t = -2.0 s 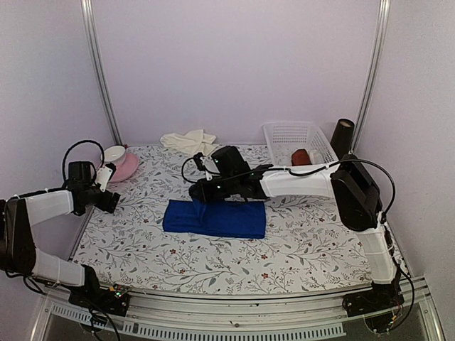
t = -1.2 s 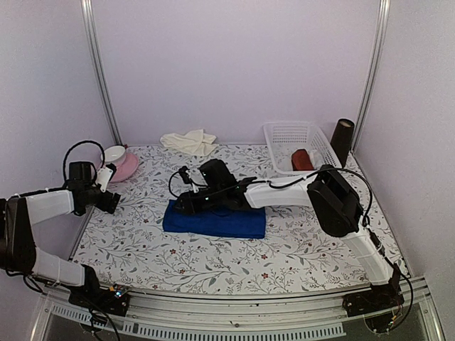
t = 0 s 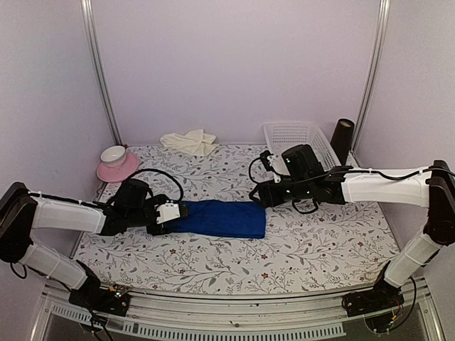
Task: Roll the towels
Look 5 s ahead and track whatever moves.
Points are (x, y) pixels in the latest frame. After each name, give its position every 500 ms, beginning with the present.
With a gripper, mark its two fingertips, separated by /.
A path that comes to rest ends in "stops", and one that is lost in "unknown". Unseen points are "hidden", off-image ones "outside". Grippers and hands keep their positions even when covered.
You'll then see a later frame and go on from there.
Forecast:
robot's left gripper: (173, 203)/(177, 225) (177, 203)/(180, 216) (180, 204)/(181, 218) (180, 211)/(181, 213) (177, 188)/(177, 189) (169, 194)/(172, 199) (157, 178)/(166, 199) (168, 193)/(166, 214) (172, 201)/(167, 217) (171, 207)/(166, 219) (171, 206)/(167, 215)
robot's right gripper: (251, 195)/(266, 191) (256, 201)/(272, 196) (256, 200)/(271, 195) (257, 200)/(272, 196) (257, 200)/(272, 196) (256, 203)/(271, 198) (255, 206)/(269, 201) (254, 207)/(268, 202) stops

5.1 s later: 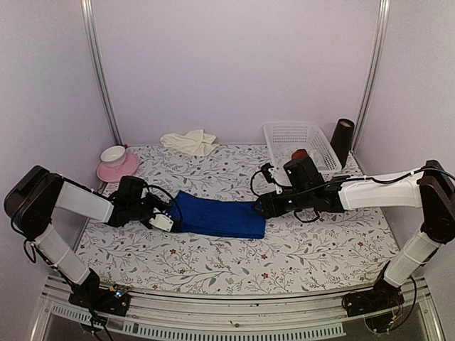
robot's left gripper: (171, 206)/(167, 215) (173, 208)/(169, 217) (172, 216)/(172, 217) (173, 211)/(173, 211) (170, 216)/(170, 216) (169, 217)/(169, 217) (167, 222)/(166, 225) (168, 183)/(166, 199) (176, 184)/(178, 191) (177, 197)/(177, 198) (178, 199)/(178, 199)
robot's right gripper: (252, 208)/(266, 203) (252, 208)/(266, 203) (252, 209)/(266, 204) (252, 209)/(266, 204) (252, 209)/(266, 204) (252, 210)/(266, 205) (251, 213)/(265, 208) (246, 216)/(260, 211) (240, 226)/(253, 220) (242, 233)/(254, 226) (244, 234)/(256, 228)

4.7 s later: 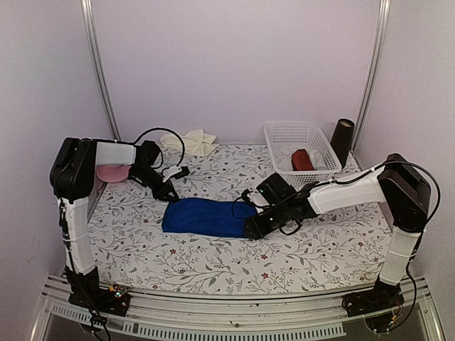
blue towel: (213, 217) (213, 217) (213, 217) (213, 217) (213, 217) (213, 218) (213, 218) (212, 220) (206, 222) (201, 217) (203, 219)
robot's left gripper: (177, 199)/(178, 201) (177, 199)/(177, 199) (170, 192)/(172, 196) (163, 161)/(170, 172) (178, 205)/(179, 210) (176, 220)/(177, 223) (174, 216)/(174, 225) (175, 205)/(176, 217) (171, 186)/(174, 200) (164, 175)/(170, 198) (165, 181)/(165, 183)
robot's right gripper: (243, 234)/(256, 227) (245, 234)/(257, 228) (247, 237)/(259, 230) (245, 209)/(256, 204) (248, 209)/(253, 207) (252, 210)/(256, 208) (252, 211)/(256, 209) (248, 222)/(253, 220) (235, 253)/(242, 249) (226, 242)/(238, 236) (238, 201)/(243, 199)

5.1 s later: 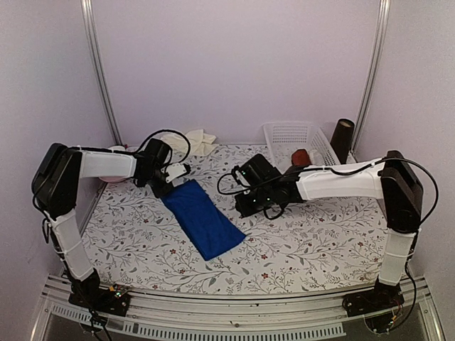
robot's left gripper: (166, 186)/(166, 186) (161, 202)/(161, 202) (169, 188)/(169, 189) (169, 180)/(169, 181) (184, 186)/(184, 187) (181, 192)/(181, 192) (175, 188)/(178, 192) (170, 179)/(176, 192) (157, 159)/(169, 180) (139, 161)/(154, 181) (140, 175)/(153, 198)
robot's right gripper: (237, 208)/(242, 206) (239, 229)/(244, 226) (228, 246)/(232, 243) (233, 240)/(238, 237) (214, 224)/(219, 221) (221, 228)/(222, 228) (222, 228)/(223, 227) (222, 229)/(223, 228) (216, 227)/(224, 223) (192, 180)/(198, 177) (197, 197)/(202, 196)

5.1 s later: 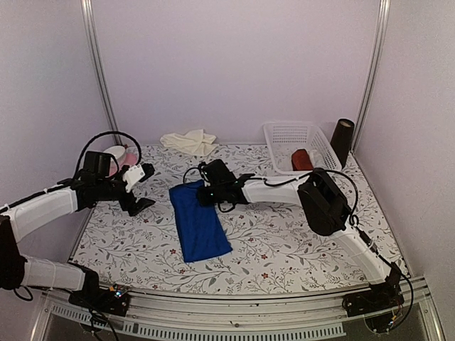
blue towel: (199, 222) (208, 212) (210, 211) (210, 211) (208, 213) (207, 214) (206, 215) (205, 220) stops
robot's left gripper: (143, 178)/(155, 203) (177, 210)/(175, 240) (189, 228)/(183, 247) (193, 233)/(190, 240) (190, 244)/(189, 245) (188, 241)/(187, 242) (186, 242)/(185, 244) (184, 239)/(176, 263) (184, 244)/(178, 264) (183, 248)/(180, 259) (181, 254)/(181, 254)
robot's right gripper: (199, 195)/(205, 195) (213, 186)/(223, 186) (227, 172)/(242, 166) (240, 208)/(253, 197) (233, 238)/(238, 219) (222, 264)/(221, 245) (222, 249)/(222, 246) (218, 254)/(218, 252) (218, 253)/(218, 251) (222, 256)/(222, 255) (223, 256)/(223, 255)

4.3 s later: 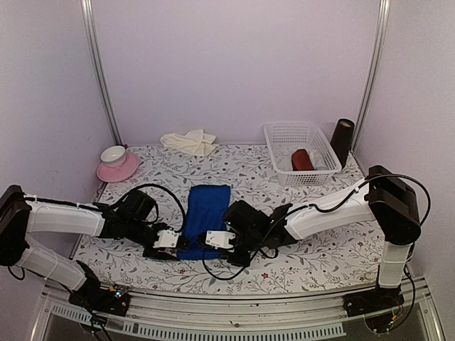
robot's left gripper: (183, 244)/(179, 260) (182, 255)/(182, 256) (179, 251)/(179, 251) (180, 247)/(180, 247) (181, 247)/(180, 247) (180, 245)/(180, 245) (180, 237)/(180, 244) (173, 226)/(172, 246) (178, 242)/(175, 256) (183, 241)/(181, 252) (181, 246)/(181, 247)
robot's right gripper: (221, 256)/(221, 255) (223, 256)/(223, 255) (219, 250)/(219, 249) (220, 244)/(220, 241) (223, 253)/(223, 249) (224, 247)/(224, 246) stops

